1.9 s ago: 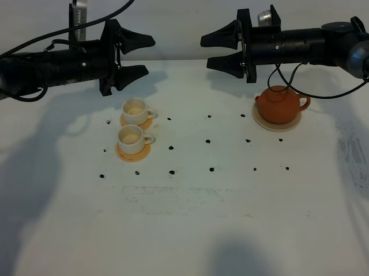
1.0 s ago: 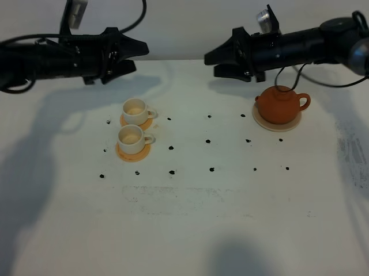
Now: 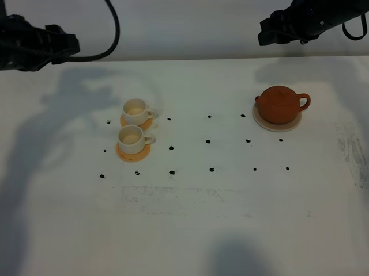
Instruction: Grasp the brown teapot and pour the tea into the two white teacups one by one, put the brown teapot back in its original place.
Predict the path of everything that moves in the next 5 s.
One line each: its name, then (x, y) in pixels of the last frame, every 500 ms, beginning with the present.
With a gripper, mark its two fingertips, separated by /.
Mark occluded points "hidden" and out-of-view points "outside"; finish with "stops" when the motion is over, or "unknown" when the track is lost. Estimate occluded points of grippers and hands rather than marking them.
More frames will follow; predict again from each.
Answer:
left gripper: (79, 46)/(63, 32) (45, 73)/(24, 63) (20, 97)/(0, 92) outside outside outside outside outside outside outside outside
right gripper: (259, 40)/(261, 26) (263, 36)/(267, 23) (267, 35)/(275, 22) (277, 44)/(294, 25) (288, 57)/(310, 39) (298, 78)/(323, 61) (316, 105)/(342, 90) (327, 119)/(352, 105) (335, 108)/(361, 95) (337, 102)/(363, 90) (328, 119)/(344, 128)

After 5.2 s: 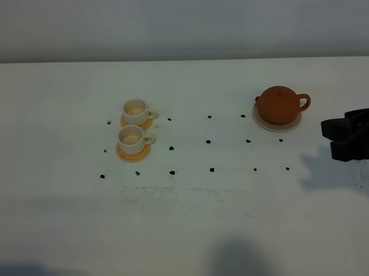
right gripper: (322, 129)/(332, 150) (320, 120)/(337, 106) (339, 94)/(351, 76) (335, 87)/(335, 74) (331, 79)/(337, 62) (324, 77)/(328, 58) (317, 82)/(321, 64) (310, 88)/(315, 70) (308, 95)/(312, 78) (308, 98)/(312, 81) (307, 99)/(311, 81)

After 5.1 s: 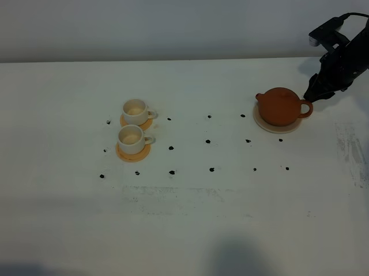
right gripper: (306, 99)/(311, 81) (307, 104)/(311, 85) (308, 104)/(312, 85) (312, 103)/(314, 84) (320, 106)/(319, 89) (329, 109)/(325, 94) (332, 112)/(330, 98) (326, 117)/(333, 101) (322, 119)/(330, 104) (312, 121)/(319, 106) (305, 125)/(313, 109)

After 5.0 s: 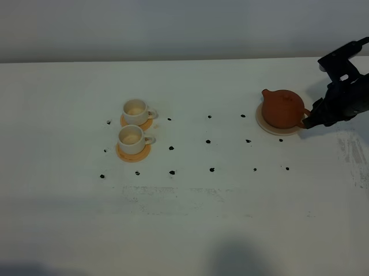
right gripper: (304, 125)/(313, 109) (300, 130)/(307, 113) (300, 132)/(307, 114) (298, 133)/(307, 114) (295, 130)/(304, 112) (300, 131)/(304, 116) (304, 114)/(309, 107) (293, 97)/(311, 98) (284, 119)/(302, 120) (285, 124)/(302, 124) (286, 128)/(302, 128)

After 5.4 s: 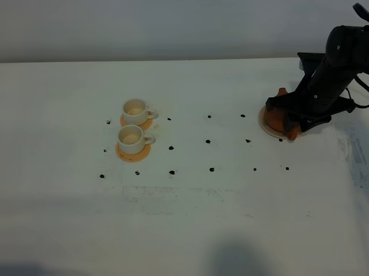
brown teapot: (286, 113) (286, 113) (286, 113) (286, 111) (285, 109) (285, 107) (284, 107) (285, 109) (286, 110) (288, 109) (286, 105)
right gripper: (286, 131)/(303, 131) (288, 136)/(299, 133) (288, 135)/(297, 133) (289, 132)/(299, 130) (289, 130)/(298, 128) (288, 128)/(298, 126) (289, 126)/(298, 124) (291, 125)/(300, 123) (291, 127)/(299, 125) (292, 125)/(300, 124) (290, 121)/(298, 120)

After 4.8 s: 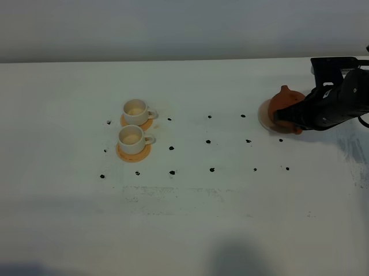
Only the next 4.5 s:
brown teapot: (289, 109) (282, 98) (269, 92) (234, 101) (199, 109) (185, 115) (171, 120) (162, 124) (158, 125) (158, 123)
right gripper: (292, 125)/(300, 124) (287, 116)/(295, 114) (276, 110)/(283, 108) (244, 117)/(251, 113) (213, 124)/(219, 118) (200, 128)/(205, 122) (188, 131)/(192, 125) (181, 134)/(184, 127) (179, 133)/(181, 126) (179, 130)/(181, 123)

